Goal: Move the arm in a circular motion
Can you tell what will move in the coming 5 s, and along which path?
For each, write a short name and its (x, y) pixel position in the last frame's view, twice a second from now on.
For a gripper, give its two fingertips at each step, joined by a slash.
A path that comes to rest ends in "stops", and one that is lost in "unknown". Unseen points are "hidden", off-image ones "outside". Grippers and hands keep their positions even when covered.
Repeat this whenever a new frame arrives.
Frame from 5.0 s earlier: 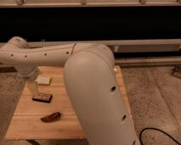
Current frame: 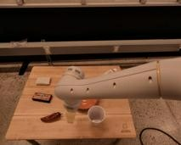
robot's right gripper: (75, 99)/(71, 122) (84, 93)/(80, 114) (97, 84)/(91, 102) (98, 80)/(93, 97) (98, 79)/(93, 96) (98, 79)/(93, 95) (98, 78)/(93, 95) (98, 76)/(94, 91) (94, 72)/(90, 87) (91, 70)/(88, 85) (88, 68)/(85, 83)

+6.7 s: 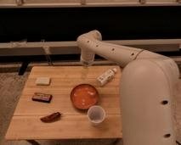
robot's right gripper: (86, 65)/(83, 79) (84, 63)/(81, 78) (81, 63)/(78, 78) (78, 62)/(75, 77) (78, 63)/(75, 78) (75, 63)/(73, 78) (74, 64)/(71, 79) (73, 65)/(70, 80) (72, 65)/(70, 81) (71, 65)/(69, 81) (62, 66)/(62, 81)

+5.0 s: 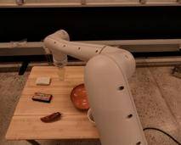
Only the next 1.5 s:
robot's right gripper: (62, 66)/(62, 81) (50, 72)/(53, 87) (37, 80)/(45, 95) (32, 86)/(44, 100)

